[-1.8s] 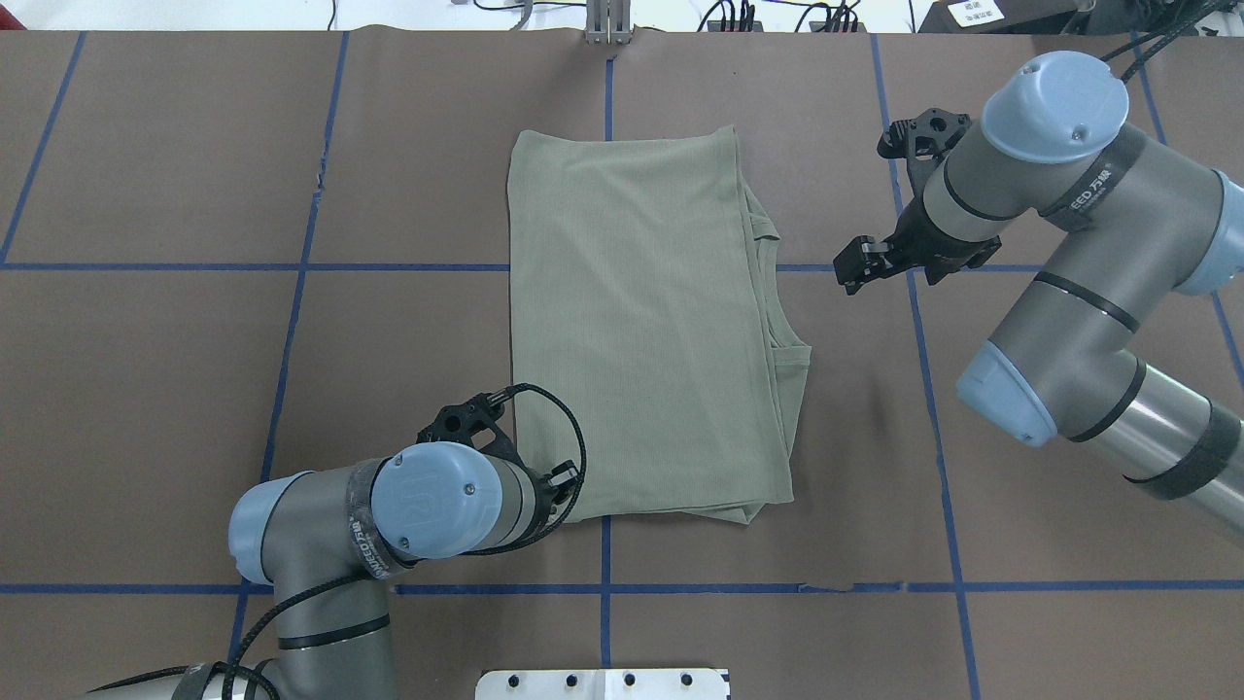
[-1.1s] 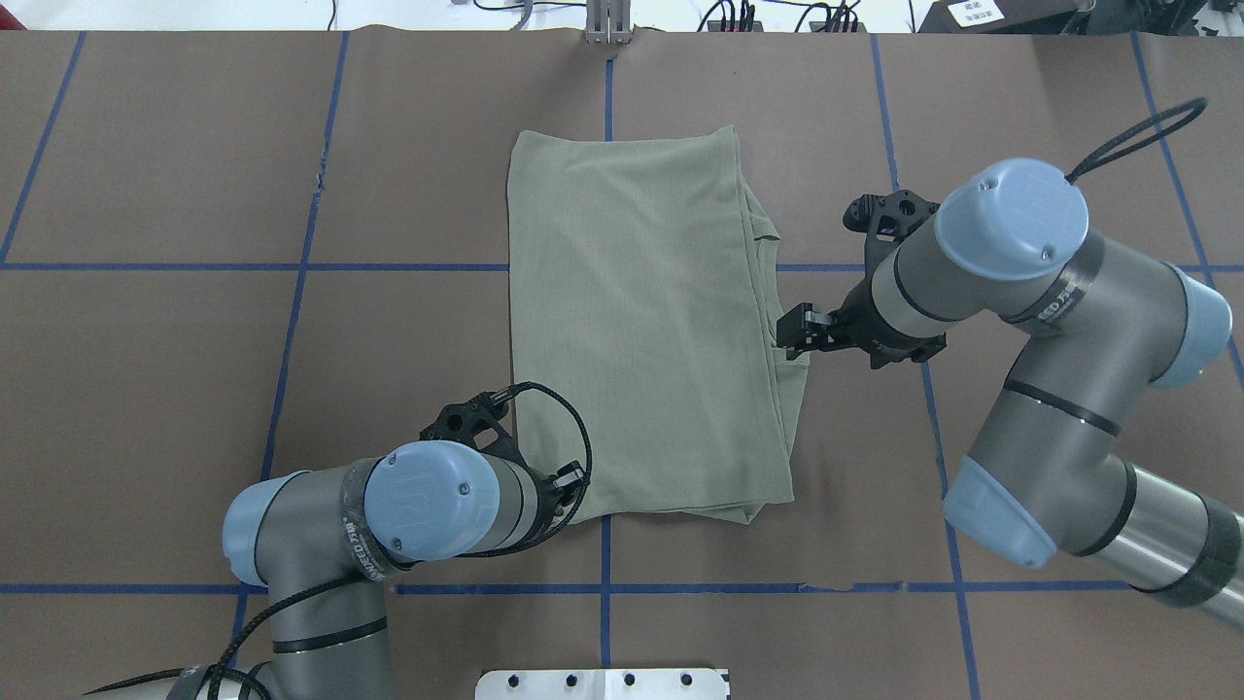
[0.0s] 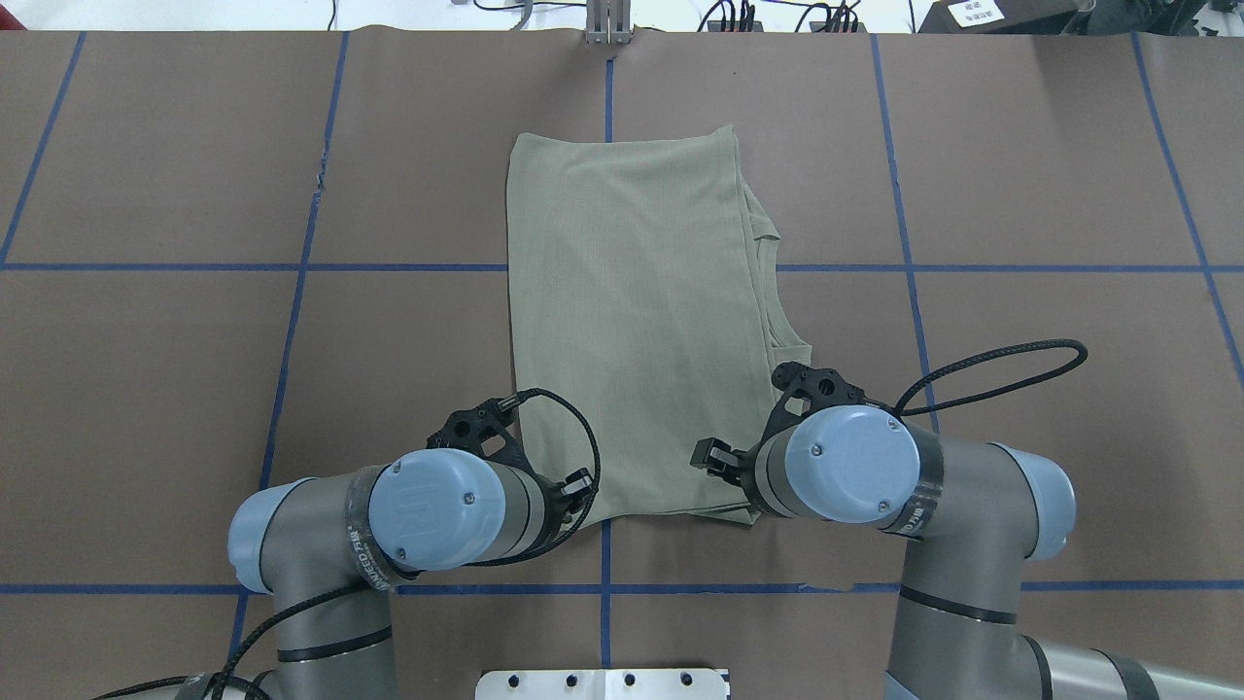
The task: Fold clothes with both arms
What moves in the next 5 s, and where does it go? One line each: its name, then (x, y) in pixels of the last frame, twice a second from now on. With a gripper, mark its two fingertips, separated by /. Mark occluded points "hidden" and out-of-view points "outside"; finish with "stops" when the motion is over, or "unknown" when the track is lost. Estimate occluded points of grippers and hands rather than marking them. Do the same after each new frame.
olive green shirt: (649, 327) (647, 330) (647, 331) (647, 331) (647, 332) (646, 334) (647, 366) (649, 435) (643, 423) (642, 360) (645, 347)
robot's left gripper: (561, 513)/(563, 512) (566, 522)/(569, 520) (573, 523)/(576, 522) (574, 523)/(576, 522) (573, 523)/(576, 521) (572, 523)/(575, 521) (576, 557)/(579, 555) (547, 641)/(550, 639) (533, 578)/(537, 576) (501, 419)/(504, 417) (501, 316)/(504, 314)
robot's right gripper: (717, 469)/(788, 498) (724, 450)/(794, 477) (734, 452)/(803, 478) (733, 453)/(801, 479) (752, 465)/(770, 471) (748, 466)/(755, 469) (751, 477)/(759, 480) (772, 544)/(780, 547) (756, 508)/(764, 512) (745, 350)/(752, 354) (723, 269)/(729, 274)

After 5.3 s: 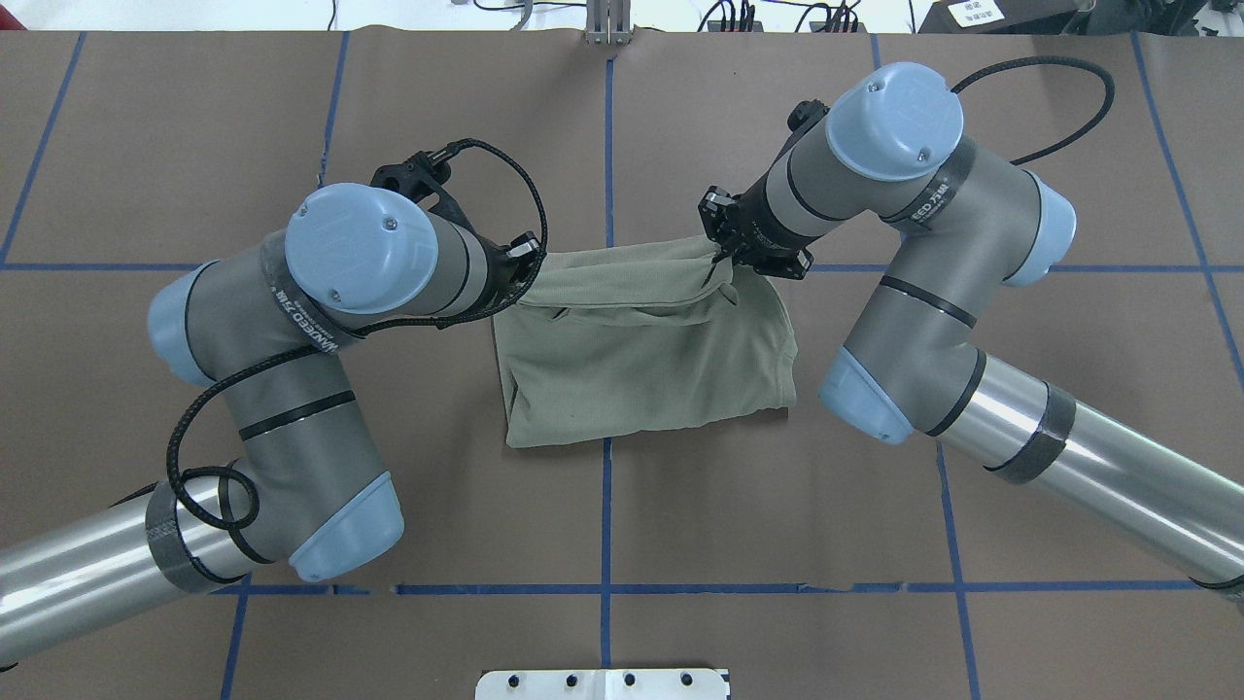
robot's left gripper: (510, 288)/(513, 287) (498, 246)/(504, 241) (434, 195)/(491, 158) (404, 185)/(471, 155) (330, 171)/(401, 151) (312, 165)/(384, 146) stops
robot's right gripper: (719, 258)/(725, 262) (698, 240)/(727, 261) (695, 192)/(752, 236) (667, 213)/(727, 256) (620, 298)/(685, 331) (609, 336)/(678, 353) (621, 308)/(689, 316) (635, 234)/(701, 241) (638, 215)/(703, 223) (647, 227)/(708, 235) (667, 237)/(697, 241)

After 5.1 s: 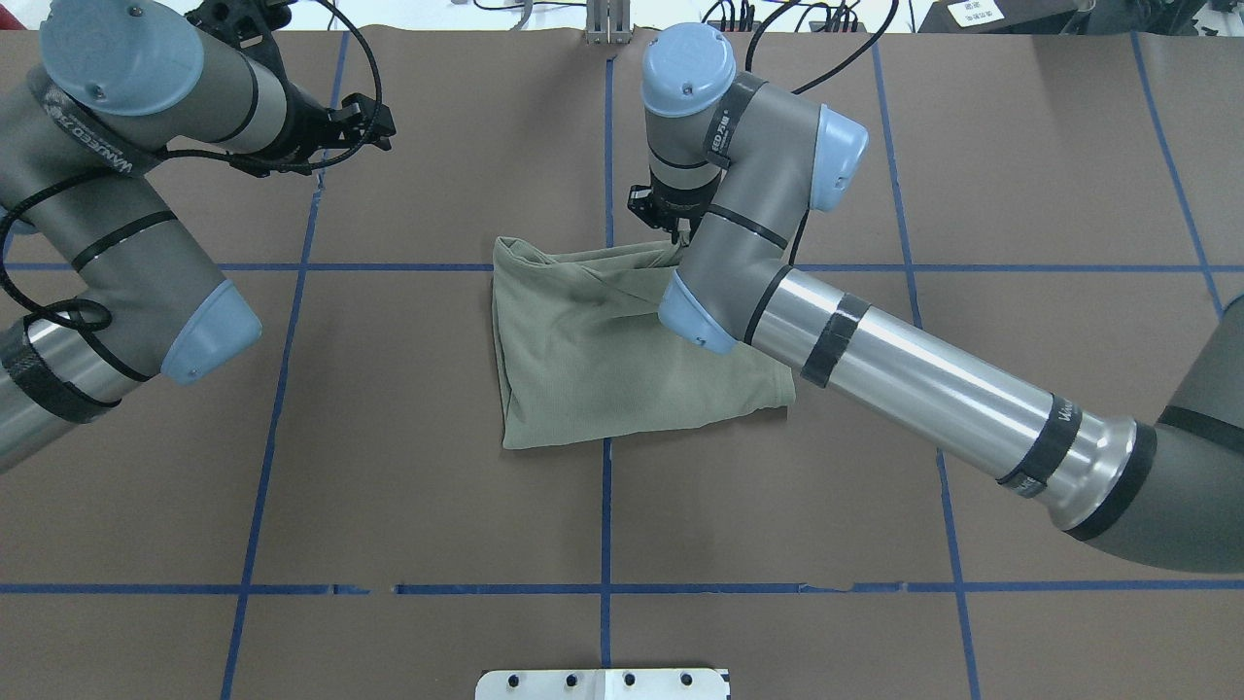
robot's left gripper: (311, 165)/(384, 143) (314, 167)/(387, 144) (318, 167)/(391, 144) (318, 165)/(391, 142) (264, 159)/(338, 140) (32, 127)/(117, 132) outside outside outside outside outside
robot's right gripper: (674, 239)/(695, 242) (703, 238)/(707, 239) (720, 208)/(732, 210) (704, 190)/(758, 198) (748, 158)/(818, 166) (919, 157)/(997, 155) (1106, 206)/(1189, 196) outside outside outside outside

